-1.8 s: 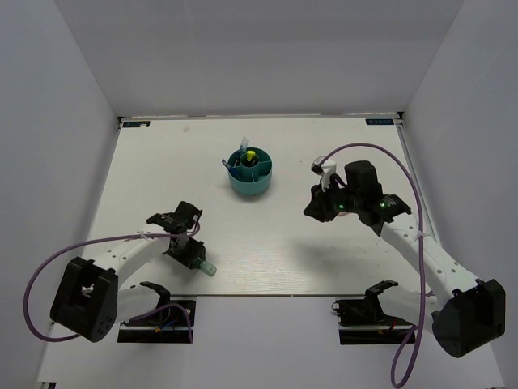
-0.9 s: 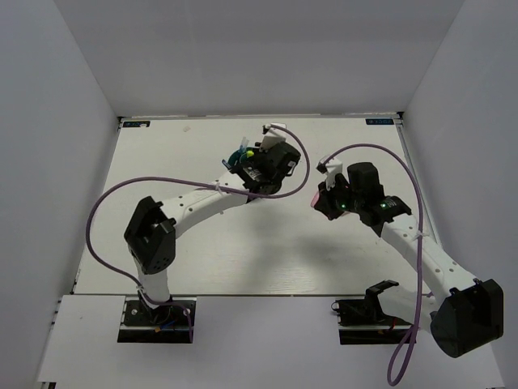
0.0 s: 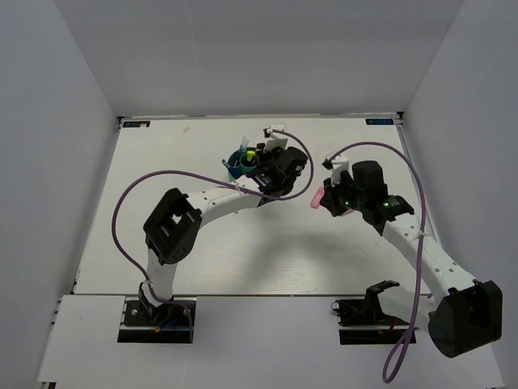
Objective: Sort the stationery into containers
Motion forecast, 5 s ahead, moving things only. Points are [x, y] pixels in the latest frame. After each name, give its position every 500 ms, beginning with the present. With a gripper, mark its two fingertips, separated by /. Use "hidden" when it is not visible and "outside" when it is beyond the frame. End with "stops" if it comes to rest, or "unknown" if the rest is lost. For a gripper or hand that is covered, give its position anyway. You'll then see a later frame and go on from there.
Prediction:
pink highlighter: [317, 198] [317, 198] [317, 198] [317, 198] [317, 198] [317, 198] [318, 198] [308, 197] [272, 164] [258, 164] [259, 164]
robot's left gripper: [259, 156]/[265, 155] [257, 163]/[263, 163] [251, 167]/[266, 165] [257, 171]/[257, 171] [176, 231]/[203, 227] [160, 250]/[187, 244] [156, 254]/[184, 248] [155, 256]/[182, 249] [157, 254]/[185, 247] stops
robot's right gripper: [320, 202]/[320, 202] [323, 201]/[323, 201] [323, 201]/[323, 200] [326, 204]/[327, 204] [313, 187]/[326, 189] [315, 190]/[327, 192] [316, 195]/[323, 196] [307, 193]/[313, 194] [267, 157]/[271, 156] [254, 159]/[257, 158] [257, 158]/[260, 156]

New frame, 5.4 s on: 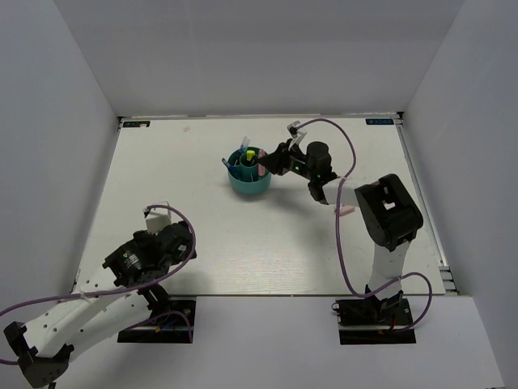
pink highlighter: [261, 163] [261, 172] stops
pink and white mini stapler: [345, 208] [345, 208] [345, 208] [345, 208] [345, 208] [345, 208] hidden hidden [283, 149] [270, 136] [270, 130]
robot's left gripper: [160, 251]/[188, 245] [160, 251]/[189, 245] [181, 240]/[181, 240] [191, 232]/[191, 232] [180, 243]/[203, 242] stops
robot's right gripper: [259, 159]/[263, 157] [257, 160]/[265, 156] [270, 150]/[270, 150] [324, 205]/[324, 201] [353, 213]/[345, 194] [347, 212]/[339, 194] [342, 218]/[336, 205] [340, 212]/[337, 205] [295, 167]/[296, 159] [261, 132]/[263, 127] [272, 122]/[271, 117]

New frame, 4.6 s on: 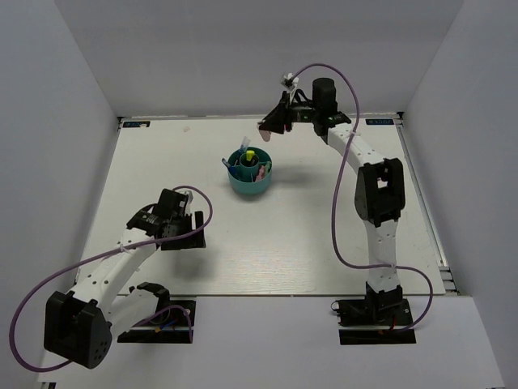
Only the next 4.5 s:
pink and white mini stapler: [265, 131] [272, 130] [267, 136] [261, 142] [259, 148] [258, 149] [258, 149] [258, 150] [261, 158] [261, 158]
robot's left gripper: [181, 247]/[204, 245] [180, 248]/[203, 246] [179, 248]/[202, 246] [179, 248]/[202, 246] [179, 249]/[202, 246] [179, 249]/[202, 246] [179, 249]/[202, 246] [179, 249]/[202, 246] [178, 249]/[201, 246] [191, 246]/[191, 246]
robot's right gripper: [260, 126]/[262, 121] [273, 124]/[271, 119] [260, 134]/[258, 127] [258, 142]/[256, 136] [255, 148]/[253, 142] [255, 148]/[253, 143] [254, 147]/[252, 141] [255, 148]/[254, 143] [258, 154]/[254, 139] [270, 141]/[269, 133]

